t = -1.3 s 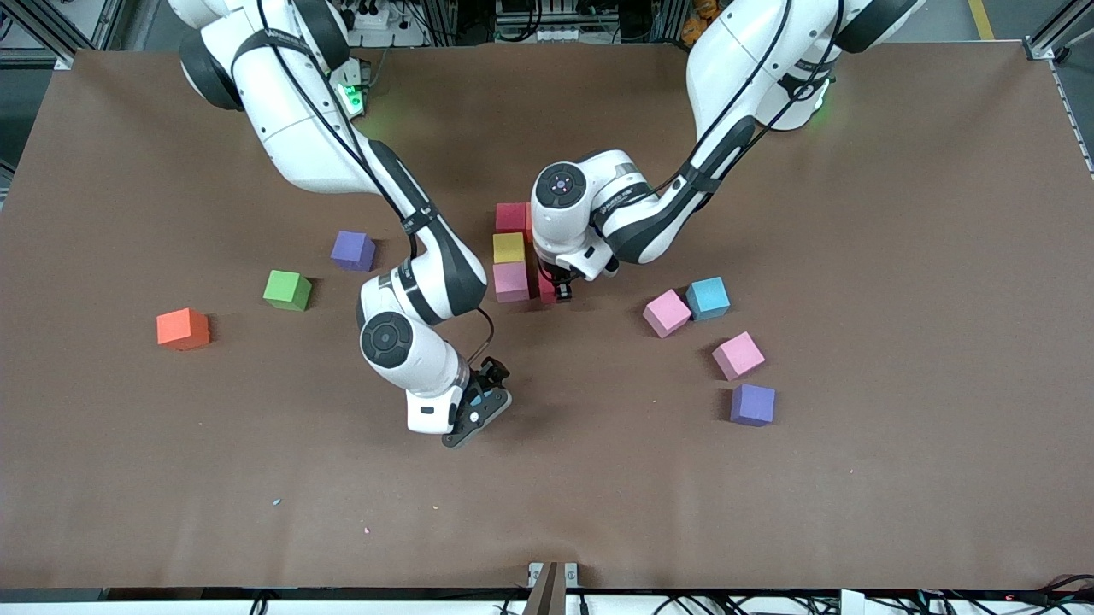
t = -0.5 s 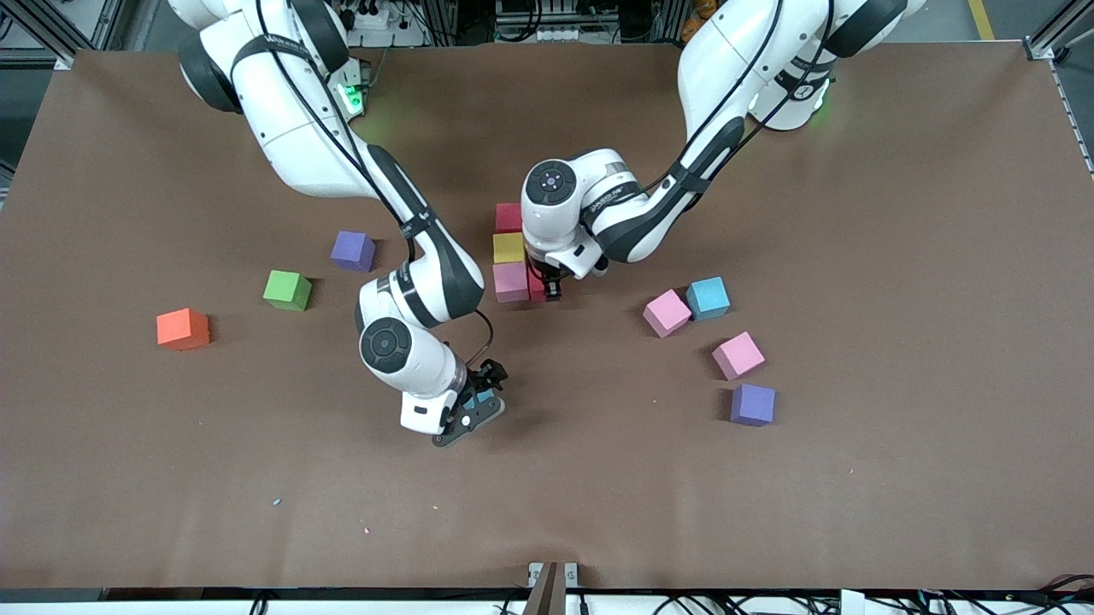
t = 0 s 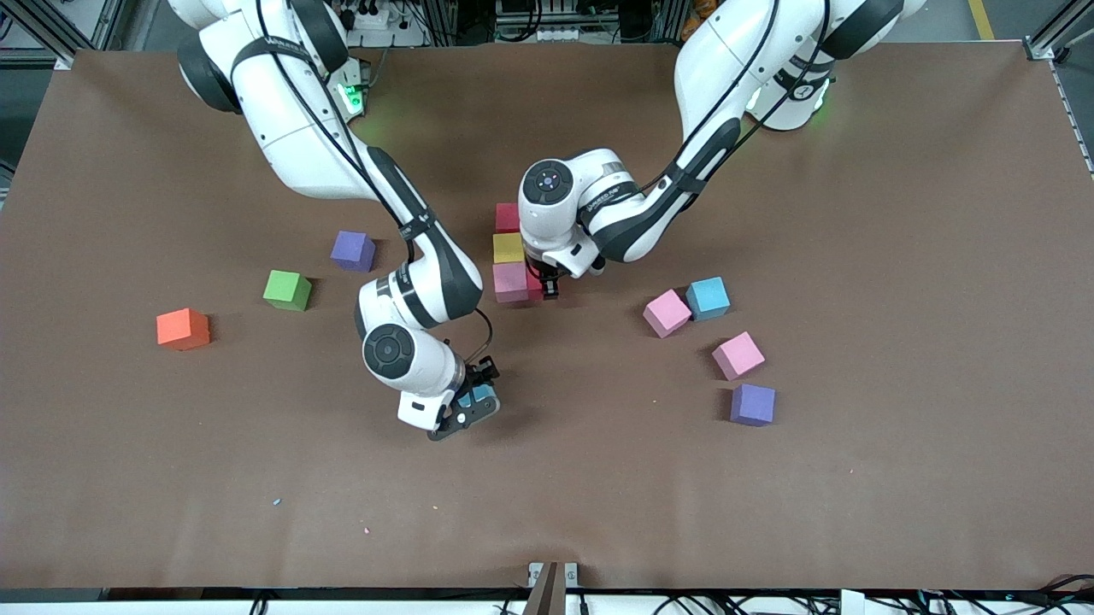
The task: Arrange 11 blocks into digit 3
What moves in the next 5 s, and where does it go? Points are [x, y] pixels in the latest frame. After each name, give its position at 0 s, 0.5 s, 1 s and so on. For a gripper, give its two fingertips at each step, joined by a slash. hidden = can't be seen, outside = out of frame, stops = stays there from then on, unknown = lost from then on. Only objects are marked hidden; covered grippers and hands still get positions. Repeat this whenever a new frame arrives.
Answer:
light blue block: [475, 398] [459, 393] [444, 388] [428, 383] [422, 366] [431, 354] [470, 343] [504, 327] [508, 318] stops
robot's left gripper: [548, 293]/[545, 269] [548, 293]/[545, 269] [548, 293]/[545, 270] [549, 295]/[545, 268] [548, 302]/[542, 263] [541, 304]/[535, 263] [568, 317]/[560, 275] [602, 331]/[595, 287] [649, 348]/[647, 302] [658, 341]/[676, 299] [659, 329]/[694, 300]
robot's right gripper: [459, 398]/[489, 382] [441, 384]/[467, 374] [413, 388]/[441, 380] [409, 382]/[437, 375] [398, 356]/[426, 348] [408, 357]/[436, 350] [462, 338]/[490, 334] [494, 333]/[520, 329] [492, 325]/[518, 322] [492, 323]/[517, 323] [495, 316]/[520, 316]

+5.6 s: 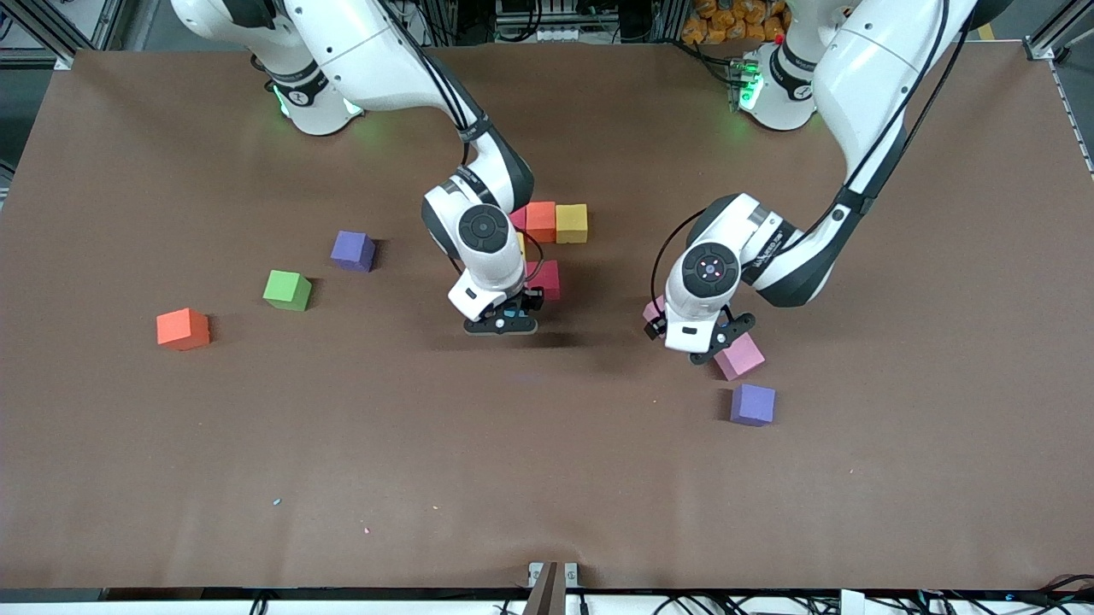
pink block: [667, 313] [667, 313] [667, 313] [649, 311] [625, 309] [598, 303] [585, 302] [582, 297] [583, 290] [578, 283] [575, 279]
robot's left gripper: [662, 329]/[698, 302] [654, 331]/[690, 305] [649, 330]/[684, 304] [652, 330]/[670, 309] [626, 324]/[634, 299] [596, 313]/[596, 288] [587, 315]/[583, 290] [586, 309]/[579, 285] [589, 302]/[585, 277] [582, 295]/[578, 271] [579, 292]/[575, 268]
robot's right gripper: [498, 313]/[523, 313] [494, 312]/[527, 311] [484, 309]/[529, 308] [401, 324]/[449, 324] [277, 331]/[325, 339] [214, 312]/[259, 319] [246, 293]/[288, 299] [265, 288]/[306, 294] [269, 286]/[309, 292] [268, 288]/[309, 292] [280, 292]/[305, 294]

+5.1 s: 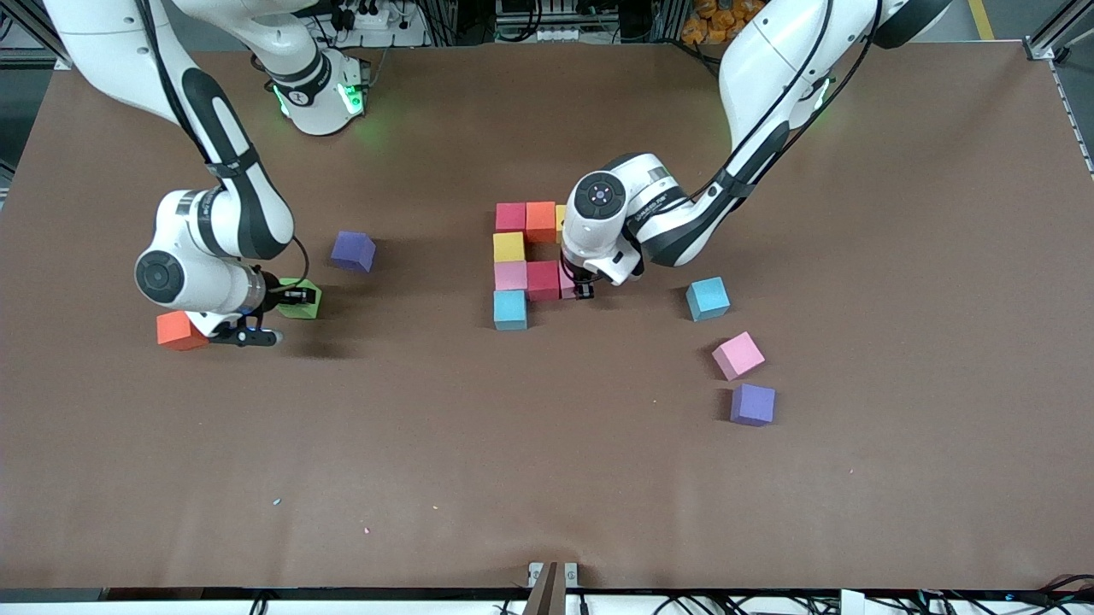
green block: [299, 299] [317, 316] [357, 340] [415, 359] [463, 372] [490, 368] [504, 356] [508, 348] stops
robot's left gripper: [579, 292]/[575, 268] [578, 293]/[575, 269] [576, 293]/[573, 269] [577, 294]/[573, 267] [577, 303]/[571, 262] [577, 297]/[571, 256] [608, 306]/[616, 263] [661, 311]/[687, 273] [709, 304]/[748, 278] [688, 298]/[729, 281] [691, 299]/[733, 286]
robot's right gripper: [285, 297]/[309, 298] [292, 316]/[318, 315] [334, 340]/[361, 339] [405, 359]/[432, 359] [450, 370]/[475, 373] [480, 365]/[504, 368] [493, 353]/[517, 355] [494, 345]/[518, 347] stops

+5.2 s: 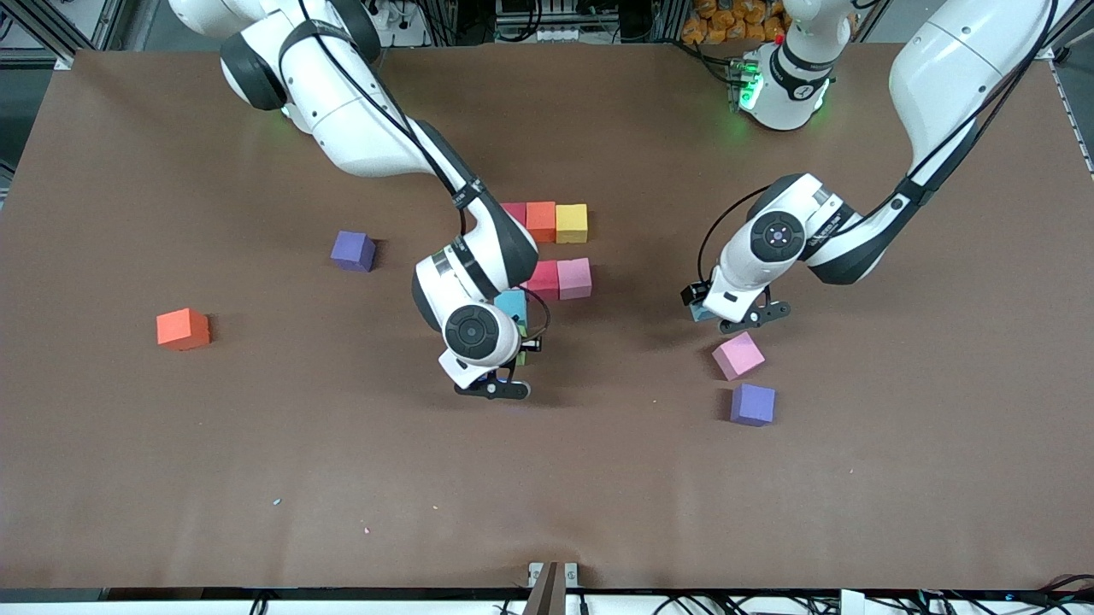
light blue block: [708, 297] [718, 302] [709, 319] [683, 339] [662, 346] [630, 348] [600, 351] [574, 351] [567, 348] [557, 343] [554, 345]
robot's left gripper: [696, 301]/[737, 288] [711, 308]/[736, 299] [708, 329]/[730, 316] [680, 350]/[700, 333] [655, 356]/[675, 339] [628, 360]/[647, 342] [600, 360]/[613, 338] [575, 365]/[583, 342] [570, 363]/[574, 338] [559, 356]/[562, 331] [558, 359]/[557, 334]
robot's right gripper: [496, 343]/[521, 345] [497, 342]/[522, 344] [498, 341]/[523, 342] [497, 340]/[524, 342] [490, 340]/[534, 342] [481, 343]/[528, 342] [407, 367]/[457, 363] [306, 381]/[359, 374] [251, 381]/[302, 371] [241, 345]/[291, 336] [166, 310]/[225, 299]

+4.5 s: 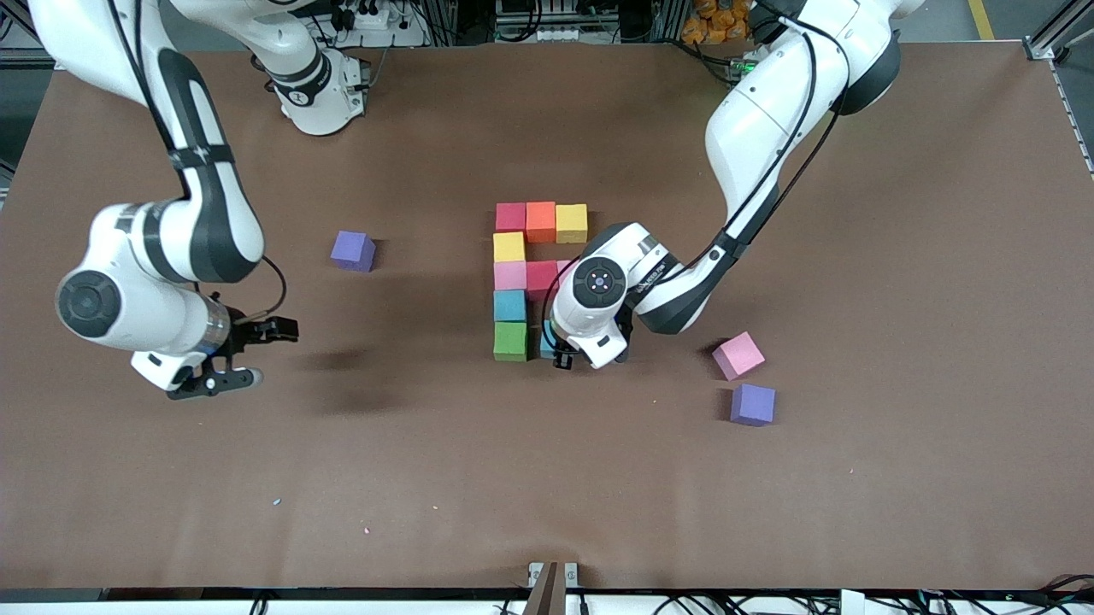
robot's left gripper: [559, 356]/[562, 331] [559, 358]/[558, 333] [551, 360]/[549, 335] [549, 361]/[547, 336] [546, 362]/[544, 337] [546, 362]/[543, 337] [541, 370]/[538, 327] [542, 372]/[540, 325] [612, 367]/[630, 320] [692, 362]/[724, 324] [734, 360]/[770, 327]
robot's right gripper: [243, 347]/[292, 337] [172, 312]/[230, 301] [89, 294]/[159, 285] [58, 246]/[128, 237] [71, 246]/[138, 236] [50, 245]/[121, 236] [31, 240]/[104, 232] [29, 239]/[101, 231] [29, 238]/[100, 230] outside/[70, 233] outside/[72, 235]

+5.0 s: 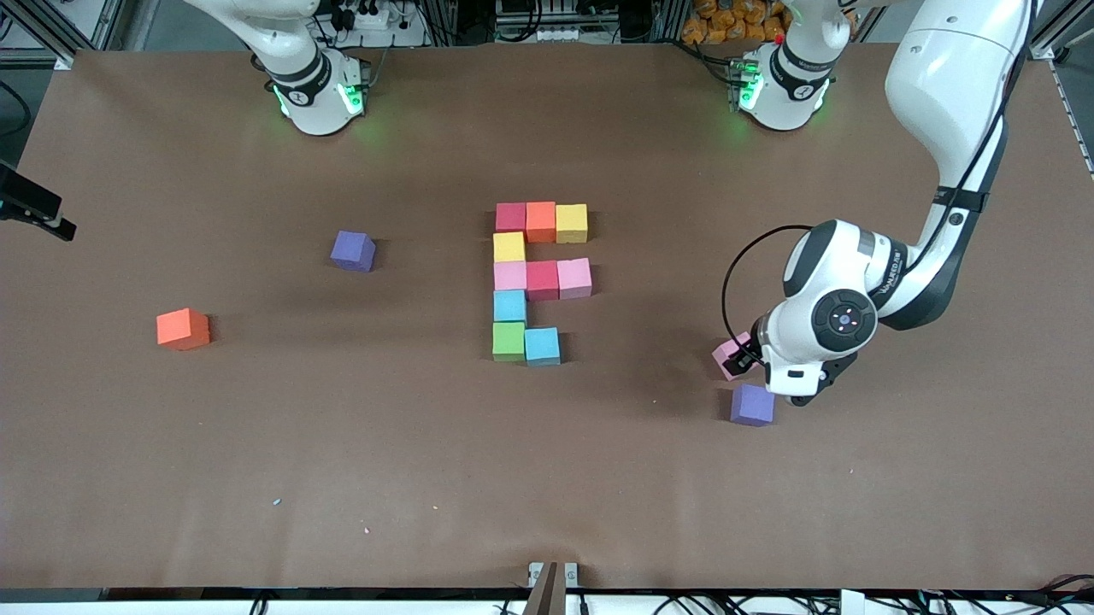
pink block: [738, 355] [738, 355] [738, 355] [737, 357] [730, 362] [690, 370] [644, 379] [630, 382] [617, 386] [603, 380] [593, 368]
robot's left gripper: [736, 360]/[771, 327] [734, 372]/[769, 341] [734, 375]/[768, 347] [724, 375]/[757, 348] [724, 373]/[745, 356] [680, 386]/[696, 363] [637, 398]/[644, 371] [616, 392]/[618, 364] [622, 404]/[621, 375] [607, 395]/[603, 368] [594, 381]/[590, 353]
robot's right gripper: outside/[73, 235] [37, 249]/[112, 240] [42, 248]/[115, 240] [42, 246]/[111, 241] [43, 246]/[112, 241] [42, 247]/[111, 242] [39, 248]/[110, 243] [44, 250]/[116, 244] stops

